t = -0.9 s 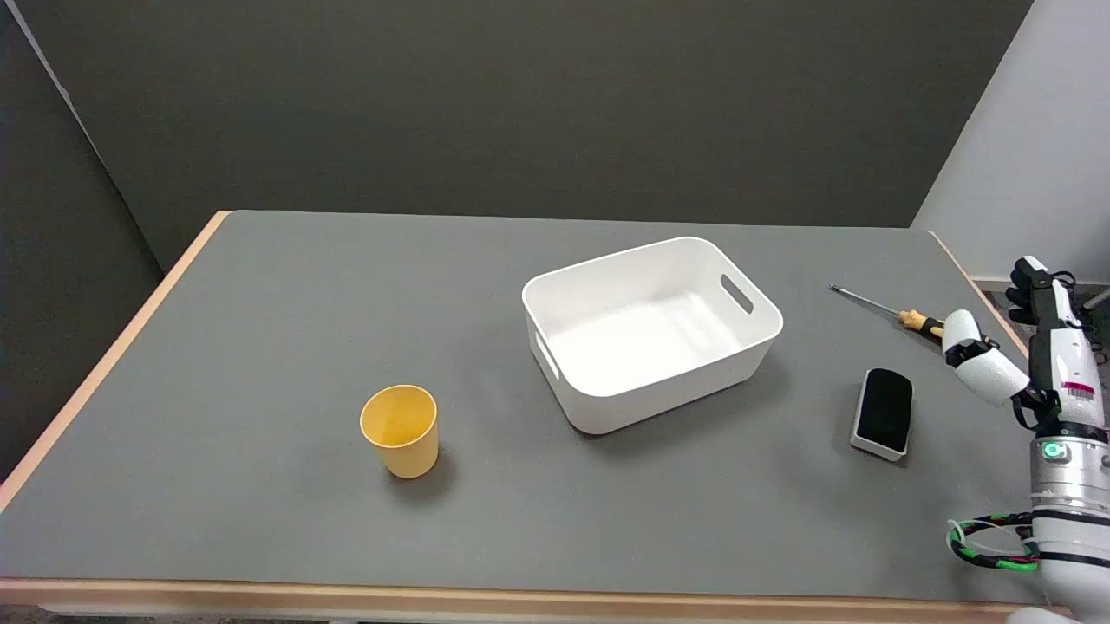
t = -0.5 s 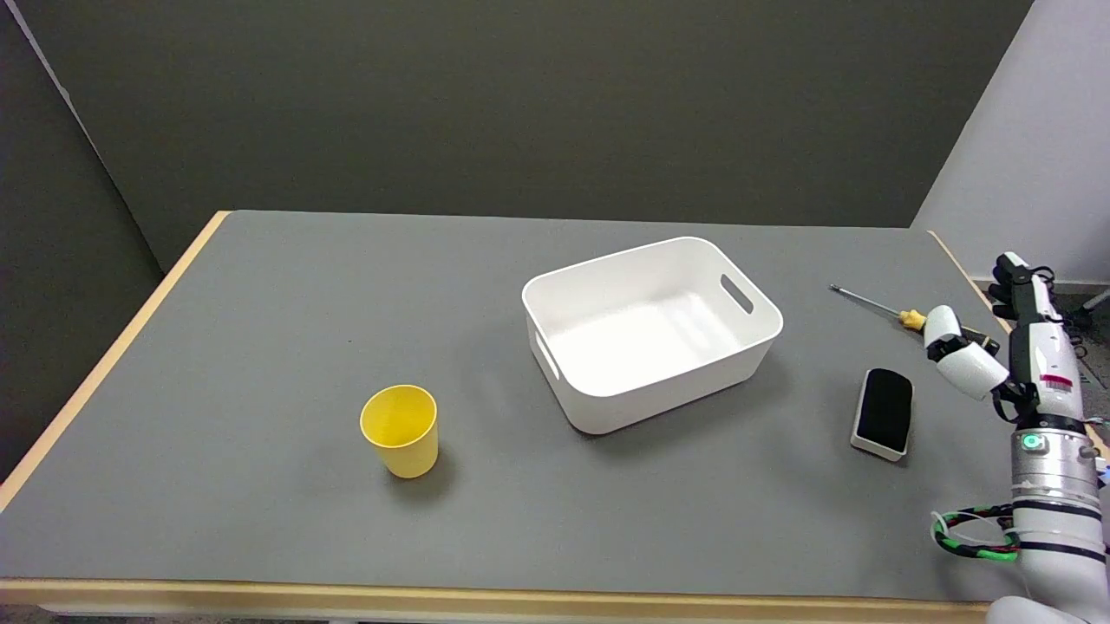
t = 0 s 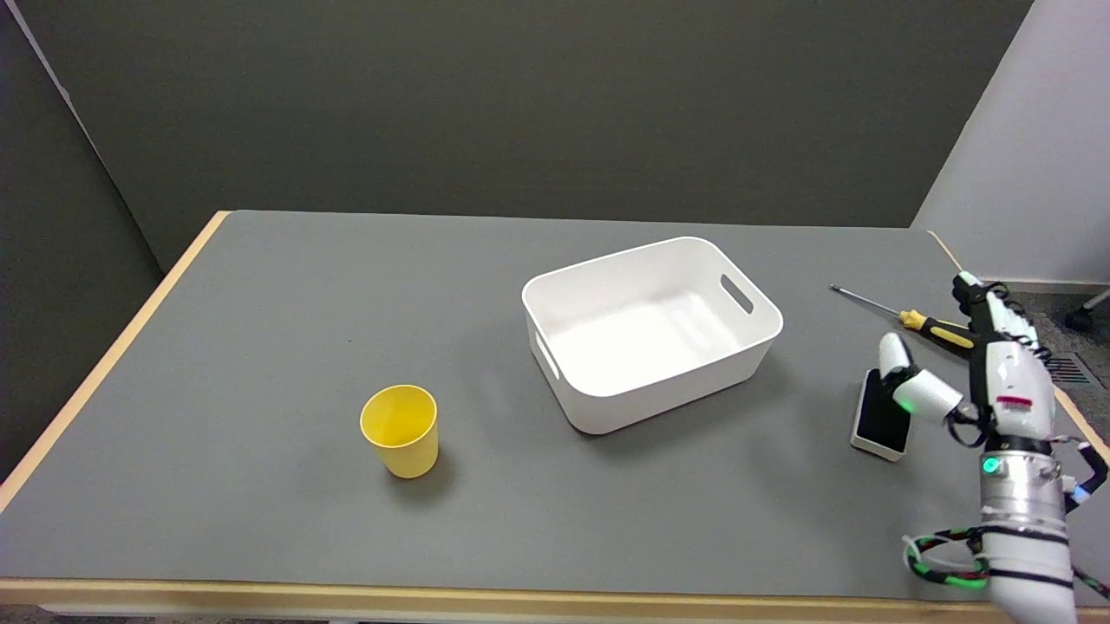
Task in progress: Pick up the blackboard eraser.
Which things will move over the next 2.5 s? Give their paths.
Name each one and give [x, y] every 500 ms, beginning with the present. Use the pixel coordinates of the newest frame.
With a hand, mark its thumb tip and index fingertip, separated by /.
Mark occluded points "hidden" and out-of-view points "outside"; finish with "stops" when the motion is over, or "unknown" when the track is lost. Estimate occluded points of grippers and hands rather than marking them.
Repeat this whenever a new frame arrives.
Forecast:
white five-fingered robot hand: [891, 340]/[963, 279] [859, 367]/[939, 304] [833, 391]/[921, 329] [836, 402]/[922, 356] [839, 414]/[924, 383] [841, 421]/[924, 399]

